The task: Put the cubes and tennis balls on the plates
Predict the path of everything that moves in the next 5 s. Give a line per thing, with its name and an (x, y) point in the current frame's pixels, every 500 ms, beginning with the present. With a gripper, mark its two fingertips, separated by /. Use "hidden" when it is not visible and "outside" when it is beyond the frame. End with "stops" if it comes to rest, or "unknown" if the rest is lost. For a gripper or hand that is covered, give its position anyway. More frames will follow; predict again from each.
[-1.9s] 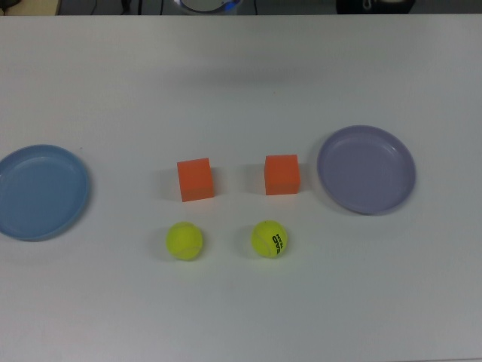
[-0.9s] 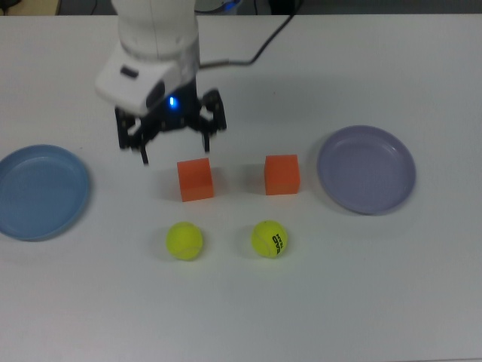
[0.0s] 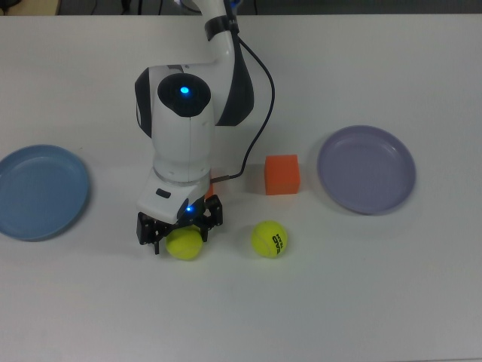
orange cube: (196, 179) (196, 179) (196, 179) (196, 179) (196, 179) (192, 183) (121, 187) (68, 188) (52, 187) stops
gripper: (157, 251)/(202, 240) (168, 251)/(201, 244) (162, 244)/(209, 237) (162, 153)/(207, 143) (178, 159)/(219, 148) (174, 184)/(208, 174) (111, 184)/(145, 182) (29, 176)/(68, 181) (56, 175)/(110, 177) (231, 154)/(277, 147) (260, 158)/(300, 150)

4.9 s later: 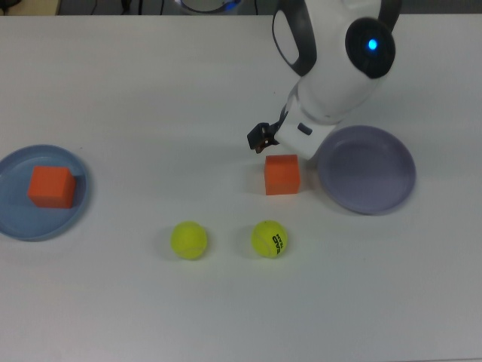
yellow tennis ball: (189, 241) (189, 241) (189, 241) (189, 241) (189, 241) (189, 241) (189, 241) (189, 241) (180, 243) (217, 233) (323, 182)
orange cube: (282, 175) (284, 176) (264, 185) (120, 181) (4, 176) (5, 179) (8, 183) stops
gripper: (258, 149)/(299, 141) (264, 177)/(302, 169) (248, 184)/(277, 181) (73, 187)/(109, 196) outside/(10, 174) outside/(17, 182) (11, 174)/(65, 185) (169, 212)/(219, 207) (154, 247)/(199, 240) (177, 250)/(211, 244) (309, 183)/(342, 177)

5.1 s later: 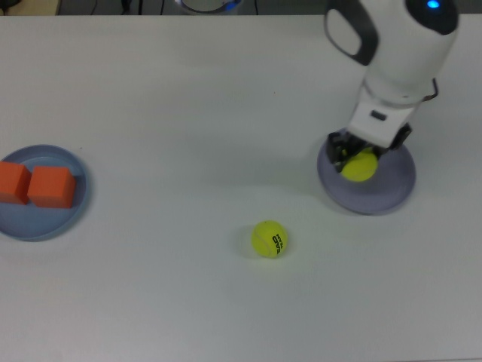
yellow tennis ball: (359, 164) (368, 158) (352, 148) (349, 144) (348, 142) (348, 142) (350, 141) stops
yellow tennis ball: (269, 239) (269, 239) (269, 239) (257, 241) (266, 228) (318, 187) (354, 184) (383, 189) (385, 190) stops
gripper: (339, 169)/(370, 162) (352, 156)/(391, 148) (280, 196)/(329, 195) (229, 243)/(274, 243) (234, 246)/(267, 246) (309, 178)/(342, 175) (330, 165)/(373, 161) (225, 107)/(280, 105) (107, 68)/(169, 74) (46, 35)/(110, 47) (12, 13)/(77, 28)

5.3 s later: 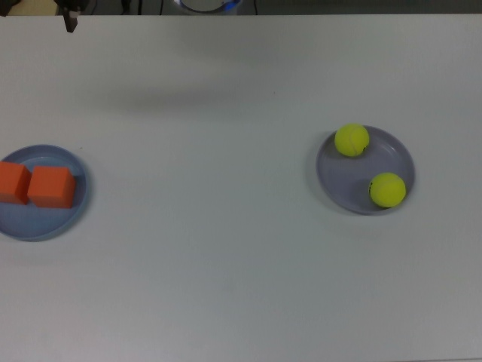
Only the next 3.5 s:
gripper: (5, 12)/(68, 29) (1, 0)/(63, 18) outside/(42, 3) outside/(45, 3) outside/(50, 4) outside outside outside

